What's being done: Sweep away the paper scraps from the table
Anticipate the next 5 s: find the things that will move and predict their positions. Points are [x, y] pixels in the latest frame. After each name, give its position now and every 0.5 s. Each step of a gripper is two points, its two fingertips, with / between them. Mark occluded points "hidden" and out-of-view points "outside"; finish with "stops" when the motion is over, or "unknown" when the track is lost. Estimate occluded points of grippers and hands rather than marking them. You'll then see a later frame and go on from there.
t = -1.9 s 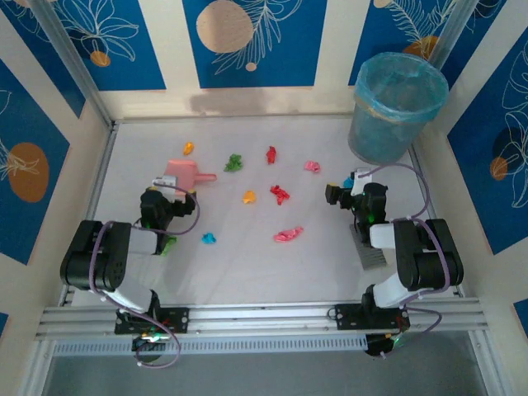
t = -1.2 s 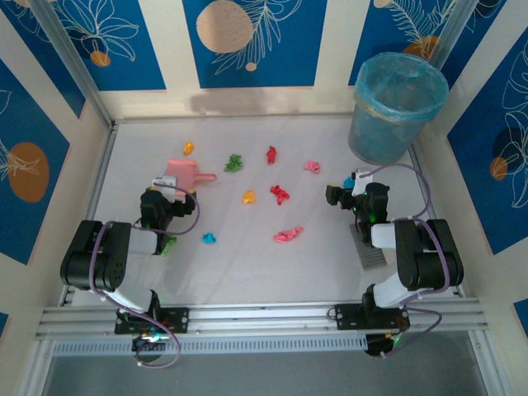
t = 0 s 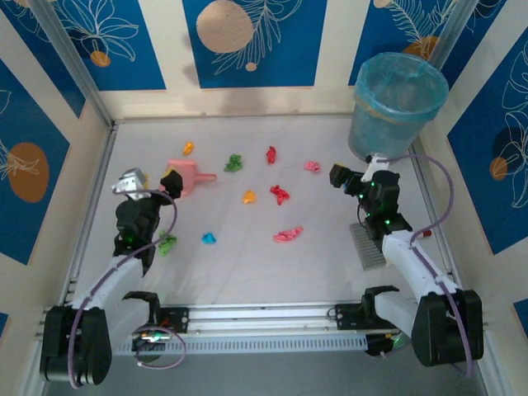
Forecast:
white hand brush with gray bristles: [382, 243] [382, 243] [382, 243] [382, 243] [382, 243] [382, 243] [382, 243] [375, 236] [361, 229] [347, 223] [337, 219]
robot's left gripper: [146, 174]/[171, 167] [206, 170]/[229, 172] [267, 194]/[294, 211] [263, 191]/[291, 208] [263, 191]/[291, 207] stops
robot's right gripper: [339, 165]/[366, 170] [374, 174]/[387, 199] [400, 213]/[405, 239] [399, 224]/[401, 250] [396, 218]/[400, 241] [397, 224]/[399, 246] [394, 230]/[396, 246] [384, 231]/[385, 240] [368, 226]/[368, 233] [357, 221]/[355, 229] [347, 217]/[345, 225]

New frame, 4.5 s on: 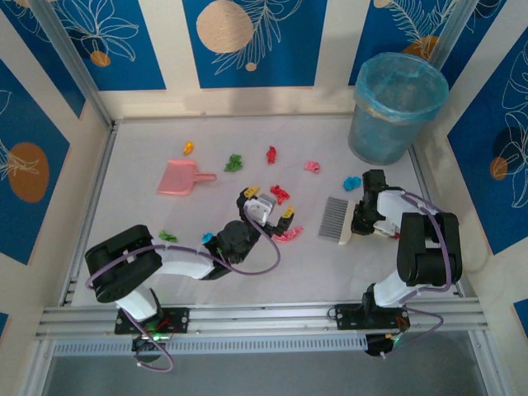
white hand brush with gray bristles: [347, 223] [337, 219] [327, 215] [322, 212] [321, 211] [321, 211] [321, 211] [322, 213] [322, 214] [319, 204] [315, 192]
robot's right gripper: [356, 221]/[355, 229] [346, 217]/[345, 225] [342, 202]/[339, 222] [337, 187]/[339, 217] [339, 201]/[363, 220] [329, 223]/[349, 230] [323, 218]/[337, 220] [322, 223]/[335, 222] [322, 222]/[331, 221] [324, 219]/[326, 219] [313, 203]/[316, 204]

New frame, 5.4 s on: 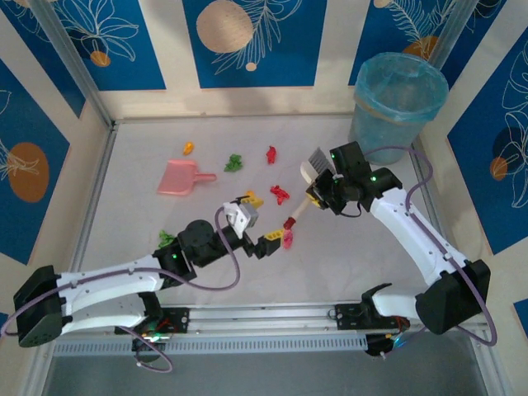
white hand brush with gray bristles: [312, 181] [309, 190] [307, 196] [304, 196] [302, 196] [273, 181] [238, 163] [181, 175] [147, 183] stops
robot's left gripper: [264, 203]/[283, 229] [265, 209]/[279, 238] [272, 199]/[282, 222] [280, 202]/[286, 218] [282, 205]/[284, 212] [265, 194]/[269, 200] [213, 188]/[220, 191] [153, 208]/[160, 207] [143, 214]/[149, 211] stops
robot's right gripper: [310, 195]/[312, 197] [307, 197]/[309, 200] [302, 199]/[304, 202] [300, 199]/[302, 202] [299, 199]/[300, 202] [284, 182]/[297, 206] [297, 182]/[314, 188] [266, 176]/[287, 166] [211, 178]/[224, 162] [202, 179]/[213, 166] [203, 193]/[212, 180]

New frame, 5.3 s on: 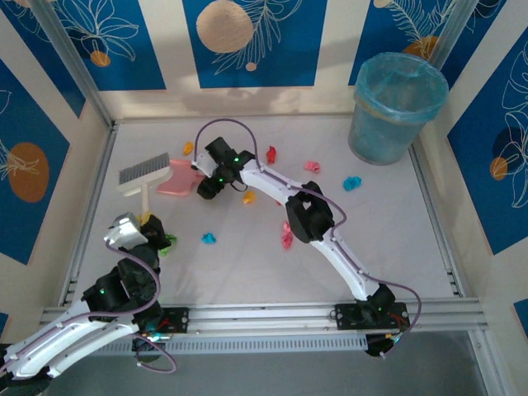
white hand brush with gray bristles: [145, 184] [145, 184] [148, 183] [153, 180] [159, 177] [227, 169] [294, 161] [328, 165] [340, 177] [337, 182] [335, 187]
pink dustpan: [182, 177] [182, 177] [198, 180] [240, 186] [282, 191] hidden hidden hidden [347, 224] [348, 223] [349, 221]
blue paper scrap: [352, 183] [352, 183] [352, 183] [352, 183] [352, 183] [352, 183] [352, 183] [352, 183] [352, 183] [354, 191] [357, 199]
robot's left gripper: [142, 215]/[148, 212] [141, 215]/[147, 213] [141, 215]/[147, 213] [136, 216]/[142, 214] [149, 213]/[155, 211] [214, 203]/[220, 203] [282, 165]/[288, 165] [317, 165]/[323, 166] [327, 173]/[332, 174] [327, 185]/[331, 186] [318, 185]/[322, 188]
robot's right gripper: [202, 192]/[211, 179] [203, 192]/[207, 183] [204, 192]/[207, 187] [224, 186]/[229, 181] [296, 217]/[303, 214] [331, 237]/[339, 238] [344, 254]/[352, 257] [343, 252]/[350, 255] [342, 246]/[350, 249] stops

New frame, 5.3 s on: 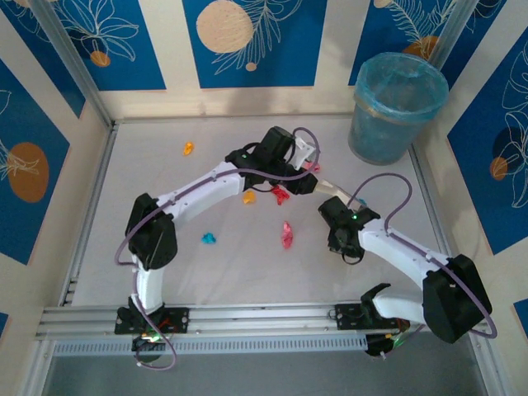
white hand brush with gray bristles: [333, 191] [328, 177] [328, 175] [330, 177] [339, 179] [346, 190] [342, 194] [332, 183] [318, 161] [309, 143] [266, 119]
pink dustpan: [350, 219] [347, 218] [345, 216] [343, 218] [344, 229] [346, 221] [342, 218] [337, 203] [330, 181] [326, 174] [328, 157]
blue paper scrap: [358, 204] [354, 202] [353, 201] [353, 201] [353, 201] [352, 201] hidden hidden [318, 167] [315, 165] hidden
robot's left gripper: [313, 184]/[317, 187] [297, 172]/[301, 173] [298, 171]/[302, 172] [298, 171]/[302, 172] [313, 169]/[317, 170] [318, 183]/[321, 184] [313, 186]/[316, 187] [308, 178]/[310, 179] [282, 160]/[284, 159] [271, 142]/[272, 141] [235, 138]/[236, 137]
robot's right gripper: [341, 246]/[349, 248] [339, 244]/[346, 246] [335, 242]/[343, 243] [336, 248]/[343, 249] [337, 252]/[344, 254] [340, 243]/[347, 245] [338, 241]/[345, 242] [331, 227]/[338, 228] [327, 212]/[335, 212] [324, 208]/[332, 207] [323, 188]/[331, 188]

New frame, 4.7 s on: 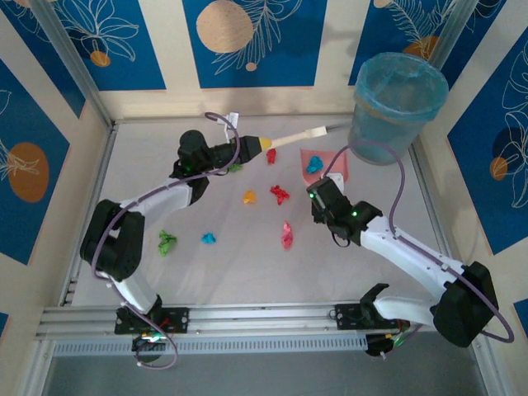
white hand brush with gray bristles: [306, 135] [249, 115] [232, 118] [233, 120] [234, 121] [235, 122] [237, 123] [244, 125] [248, 125] [252, 126] [254, 126]
pink dustpan: [324, 171] [334, 140] [363, 91] [397, 72] [394, 68] [350, 93] [322, 181] [318, 196] [317, 199] [319, 198] [319, 194]
blue paper scrap: [314, 164] hidden [360, 106] hidden hidden hidden hidden hidden hidden hidden hidden
robot's left gripper: [269, 143]/[270, 142] [211, 137]/[213, 135] [205, 141]/[208, 139] [206, 142]/[209, 140] [208, 144]/[211, 142] [209, 144]/[211, 142] [211, 145]/[214, 143] [218, 145]/[221, 143] [221, 145]/[224, 143] [225, 145]/[228, 144] [229, 145]/[232, 143]
robot's right gripper: [323, 204]/[330, 203] [324, 175]/[331, 176] [351, 118]/[357, 123] [380, 92]/[381, 100] [385, 81]/[385, 90] [335, 125]/[340, 130] [321, 214]/[329, 215] [316, 225]/[323, 225] [310, 227]/[326, 228] [313, 228]/[325, 232] [312, 224]/[319, 226]

